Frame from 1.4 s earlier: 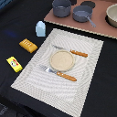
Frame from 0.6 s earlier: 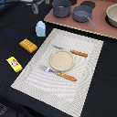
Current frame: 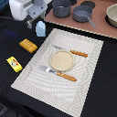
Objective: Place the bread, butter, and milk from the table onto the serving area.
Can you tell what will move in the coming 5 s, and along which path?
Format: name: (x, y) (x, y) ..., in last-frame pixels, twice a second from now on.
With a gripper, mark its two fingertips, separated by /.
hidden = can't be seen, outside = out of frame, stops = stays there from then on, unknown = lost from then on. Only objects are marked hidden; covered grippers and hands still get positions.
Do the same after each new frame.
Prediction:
golden bread loaf: (28, 46) (28, 46) (28, 46) (28, 46) (28, 46) (29, 46) (30, 44) (36, 37) (41, 33) (47, 36) (54, 39)
gripper: (31, 24)/(42, 16) (28, 33)/(40, 25) (25, 41)/(36, 33) (24, 46)/(35, 39) (24, 49)/(35, 41) (24, 49)/(34, 43) (27, 47)/(34, 43) (30, 38)/(38, 33) (37, 33)/(45, 29) (42, 37)/(52, 34) (50, 40)/(59, 36)

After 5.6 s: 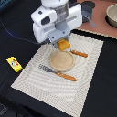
golden bread loaf: (62, 43) (64, 51) (63, 56) (63, 59) stops
gripper: (57, 45)/(66, 40) (60, 53)/(69, 49) (59, 58)/(68, 54) (61, 60)/(70, 56) (64, 56)/(79, 49) (57, 42)/(74, 35) (44, 35)/(62, 28) (28, 36)/(47, 31) (12, 41)/(33, 37) (3, 47)/(24, 41) (4, 53)/(22, 45)

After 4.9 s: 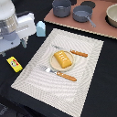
yellow butter pack: (15, 64) (15, 64) (15, 64) (15, 64) (15, 64) (15, 64) (14, 65) (13, 62) (16, 59) (26, 62) (35, 68)
gripper: (4, 51)/(23, 44) (4, 58)/(20, 49) (6, 62)/(21, 53) (7, 64)/(21, 56) (5, 65)/(20, 57) (5, 65)/(19, 57) (10, 63)/(16, 59) (5, 61)/(12, 57) (10, 55)/(17, 51) (20, 57)/(27, 53) (28, 66)/(36, 62)

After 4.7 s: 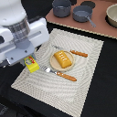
yellow butter pack: (31, 63) (38, 71) (45, 78) (50, 83) (52, 85) stops
gripper: (24, 61)/(31, 57) (31, 69)/(39, 66) (40, 75)/(48, 73) (46, 80)/(54, 78) (46, 81)/(59, 78) (44, 73)/(65, 69) (40, 65)/(61, 60) (36, 64)/(55, 60) (30, 57)/(49, 53) (25, 49)/(44, 45) (22, 41)/(41, 38)

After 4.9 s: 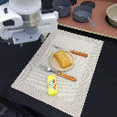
gripper: (23, 43)/(41, 39) (22, 35)/(40, 31) (26, 28)/(42, 23) (32, 23)/(44, 15) (38, 21)/(45, 12) (39, 23)/(44, 13) (37, 24)/(42, 15) (38, 23)/(42, 14) (39, 25)/(43, 16) (40, 29)/(43, 20) (39, 33)/(43, 24)

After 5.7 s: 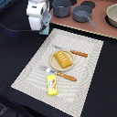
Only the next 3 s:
light blue milk carton: (44, 27) (50, 19) (59, 15) (67, 17) (74, 23) (75, 31) (73, 36)
gripper: (42, 30)/(44, 25) (49, 20)/(52, 15) (57, 17)/(59, 11) (66, 17)/(67, 11) (73, 25)/(75, 18) (73, 35)/(76, 28) (70, 41)/(73, 35)

